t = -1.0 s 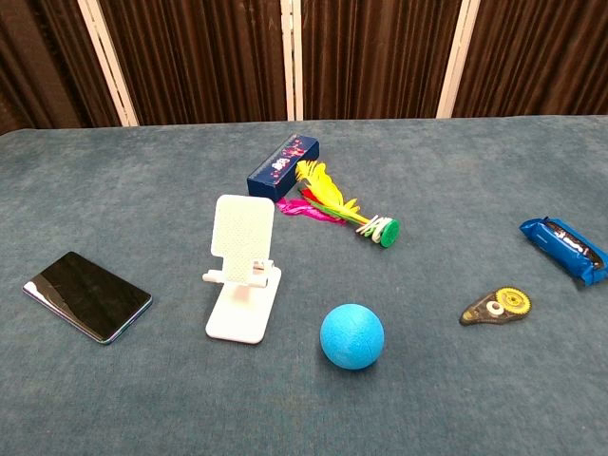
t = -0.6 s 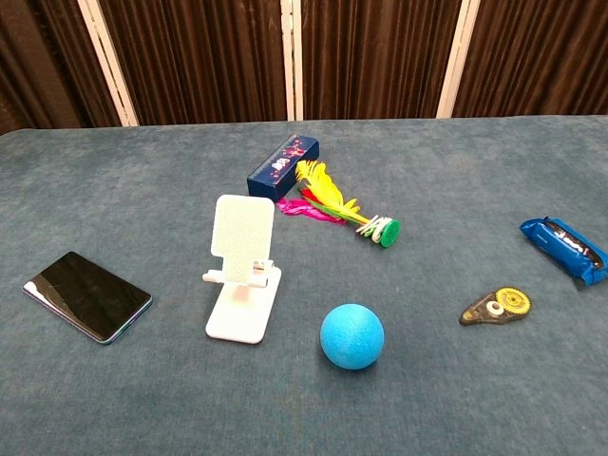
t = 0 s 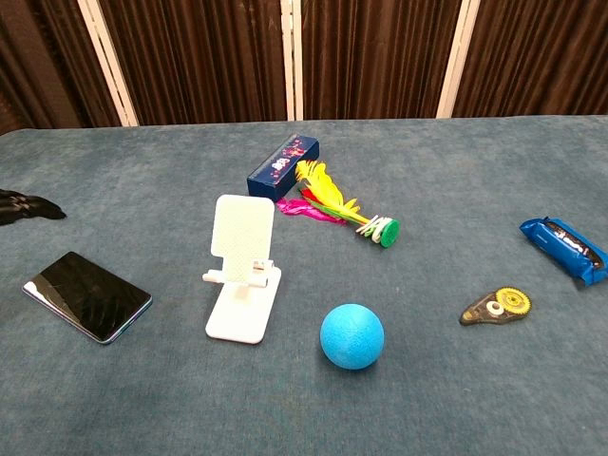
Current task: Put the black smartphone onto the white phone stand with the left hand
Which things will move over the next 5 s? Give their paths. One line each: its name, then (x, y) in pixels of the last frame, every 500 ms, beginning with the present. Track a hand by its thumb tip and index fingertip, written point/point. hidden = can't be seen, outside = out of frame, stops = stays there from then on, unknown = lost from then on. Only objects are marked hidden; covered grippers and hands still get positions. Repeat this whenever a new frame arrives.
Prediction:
black smartphone: (87, 296) (87, 296) (87, 296) (85, 266) (120, 199) (192, 165) (229, 172) (234, 193) (238, 206) stops
left robot hand: (0, 282)/(65, 216) (35, 318)/(111, 252) (53, 329)/(124, 274) (62, 295)/(113, 249) (101, 222)/(149, 188) (169, 177)/(223, 170) (199, 182)/(267, 185) (204, 202)/(273, 215) (208, 215)/(277, 230) (207, 215)/(279, 235) (198, 209)/(316, 236)

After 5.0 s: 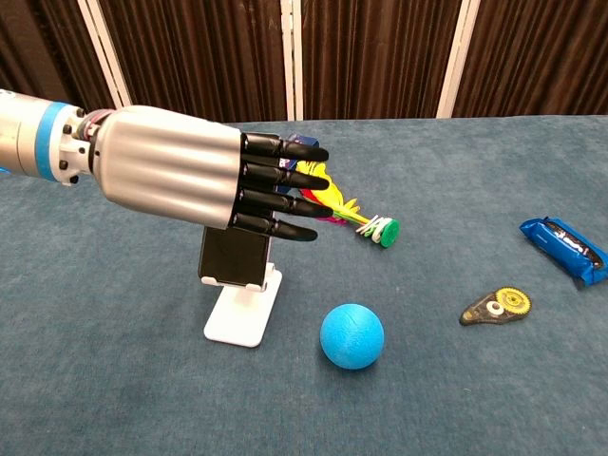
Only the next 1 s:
left robot hand: (198, 209)/(316, 236) (175, 131)/(293, 114) (50, 135)/(33, 0)

